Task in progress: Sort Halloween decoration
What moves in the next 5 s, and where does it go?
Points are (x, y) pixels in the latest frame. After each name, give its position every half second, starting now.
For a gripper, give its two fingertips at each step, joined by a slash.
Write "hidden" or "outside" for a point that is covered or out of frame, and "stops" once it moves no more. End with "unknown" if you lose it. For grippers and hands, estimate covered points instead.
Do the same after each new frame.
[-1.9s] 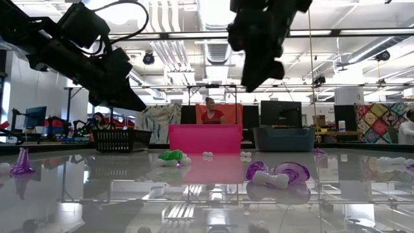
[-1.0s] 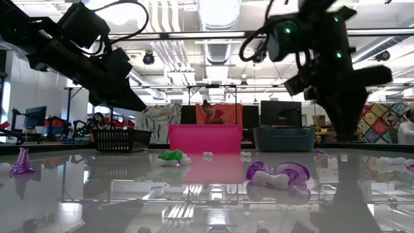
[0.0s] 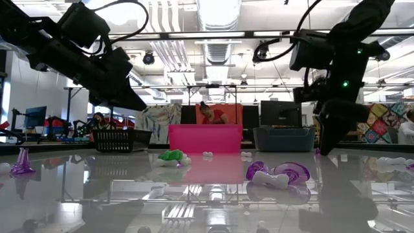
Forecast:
purple witch hat: (320, 152) (319, 152) (281, 130) (243, 109) (212, 91) hidden hidden hidden hidden hidden hidden
robot's left gripper: (142, 108)/(145, 107) (143, 108)/(145, 107) (143, 108)/(145, 107) (145, 104)/(148, 102) (147, 102)/(149, 100) (148, 100)/(150, 98) (149, 97)/(151, 95) (157, 77)/(157, 74) (178, 63)/(176, 61) (197, 113)/(194, 115) (208, 134)/(204, 139)
robot's right gripper: (323, 154)/(321, 152) (322, 159)/(322, 159) (301, 136)/(301, 136) (233, 83)/(233, 83) (213, 94)/(213, 94) (209, 99)/(210, 99) (209, 93)/(213, 95) (244, 86)/(245, 91) (269, 64)/(267, 71) (282, 61)/(280, 67) (278, 62)/(277, 68)

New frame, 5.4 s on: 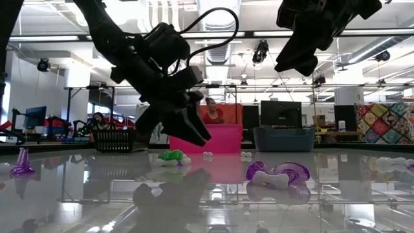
white toy bone: (208, 154) (208, 154) (207, 152) (191, 117) (157, 101) (127, 111) hidden hidden hidden hidden hidden
robot's left gripper: (208, 137)/(203, 142) (207, 149)/(203, 154) (203, 154)/(202, 154) (191, 110)/(191, 110) (155, 93)/(155, 93) (125, 119)/(125, 119) (122, 125)/(122, 126) (125, 124)/(126, 126) (148, 92)/(149, 92) (152, 62)/(153, 59) (152, 59)/(153, 57)
robot's right gripper: (278, 63)/(276, 69) (277, 62)/(276, 69) (276, 63)/(274, 69) (271, 59)/(270, 65) (268, 58)/(267, 64) (268, 57)/(267, 63) (266, 55)/(266, 62) (270, 55)/(272, 64) (304, 63)/(307, 73) (357, 93)/(360, 98) (388, 122)/(375, 123)

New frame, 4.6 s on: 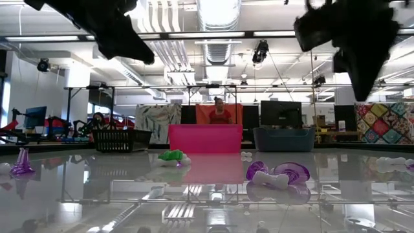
white toy bone: (386, 162) (386, 162) (385, 162) (384, 162) (364, 155) (252, 104) hidden hidden hidden hidden hidden
robot's left gripper: (152, 60)/(152, 57) (152, 60)/(153, 57) (152, 60)/(153, 57) (152, 60)/(153, 58) (152, 60)/(153, 58) (159, 42)/(159, 39) (146, 6)/(145, 2) (138, 2)/outside (137, 4)/outside (138, 3)/outside (134, 18)/(133, 13)
robot's right gripper: (368, 96)/(366, 100) (390, 130)/(378, 130) (394, 156)/(381, 153) (389, 171)/(377, 168) (374, 168)/(374, 168) (243, 99)/(243, 99) (163, 81)/(163, 81) (138, 87)/(138, 87) (135, 95)/(136, 95) (133, 98)/(138, 100) (141, 92)/(145, 93)

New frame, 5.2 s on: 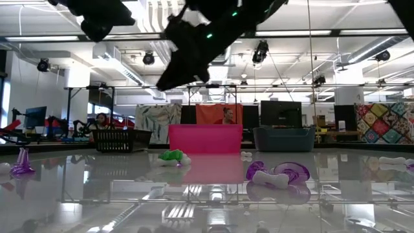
purple witch hat: (23, 165) (23, 165) (23, 165) (23, 165) (23, 165) (35, 149) (103, 98) (171, 79) (186, 106) hidden hidden
robot's left gripper: (133, 22)/(131, 16) (97, 46)/(90, 40) (60, 84)/(50, 78) (46, 126)/(25, 121) (38, 154)/(17, 154) (30, 150)/(29, 150) (111, 77)/(111, 77) (173, 70)/(173, 70) (185, 105)/(185, 105) (181, 114)/(182, 115) (183, 96)/(184, 96)
robot's right gripper: (159, 86)/(162, 88) (209, 56)/(210, 59) (245, 41)/(245, 45) (247, 45)/(247, 49) (247, 45)/(247, 49) (247, 45)/(247, 49) (247, 45)/(247, 49) (246, 48)/(246, 51) (241, 57)/(242, 59) stops

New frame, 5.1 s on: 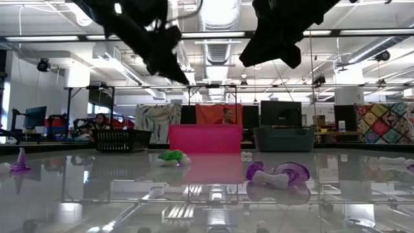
white toy bone: (246, 154) (246, 154) (246, 154) (245, 152) (242, 145) (234, 133) (195, 95) hidden hidden hidden hidden
robot's left gripper: (186, 83)/(187, 82) (180, 41)/(180, 39) (166, 21)/(165, 17) (162, 23)/(162, 19) (162, 23)/(162, 19) (159, 16)/(158, 12) outside outside outside outside outside
robot's right gripper: (241, 61)/(243, 65) (251, 106)/(254, 108) (248, 141)/(252, 142) (243, 146)/(246, 146) (244, 161)/(247, 161) (236, 136)/(236, 136) (180, 80)/(180, 80) (152, 83)/(152, 83) (137, 98)/(137, 98) (131, 112)/(131, 113) (128, 112)/(134, 114)

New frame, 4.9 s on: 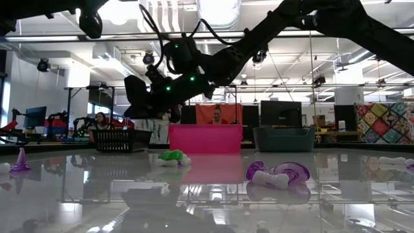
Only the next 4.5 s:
robot's left gripper: outside (123, 4)/outside (112, 36)/(109, 30) (53, 101)/(49, 98) (41, 115)/(33, 114) (37, 124)/(17, 123) (34, 145)/(13, 148) (26, 146)/(23, 147) (42, 135)/(42, 135) (78, 92)/(78, 92)
robot's right gripper: (128, 112)/(133, 114) (145, 105)/(149, 107) (214, 92)/(213, 94) (254, 63)/(252, 68) (263, 72)/(260, 76) (264, 75)/(261, 80) (260, 73)/(257, 78) (260, 73)/(257, 78) (260, 73)/(257, 78) (266, 68)/(262, 73)

